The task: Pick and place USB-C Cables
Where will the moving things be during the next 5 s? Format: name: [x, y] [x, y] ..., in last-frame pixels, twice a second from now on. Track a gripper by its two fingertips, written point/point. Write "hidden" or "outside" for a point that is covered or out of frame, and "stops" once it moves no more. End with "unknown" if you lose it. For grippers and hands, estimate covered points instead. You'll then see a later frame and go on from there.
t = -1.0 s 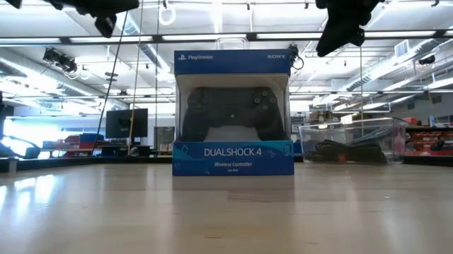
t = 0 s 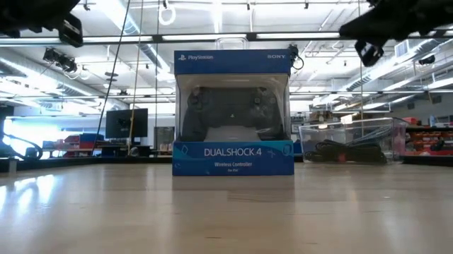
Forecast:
robot's left gripper: outside [89, 15]/[89, 15] [105, 48]/[105, 47] [116, 68]/[116, 68] [116, 72]/[115, 71] [115, 72]/[115, 72] [116, 66]/[115, 65] stops
robot's right gripper: [342, 31]/[342, 31] [360, 35]/[359, 35] [364, 39]/[364, 39] [354, 64]/[354, 64] [346, 78]/[346, 78] [359, 63]/[359, 63] [364, 50]/[364, 51] stops

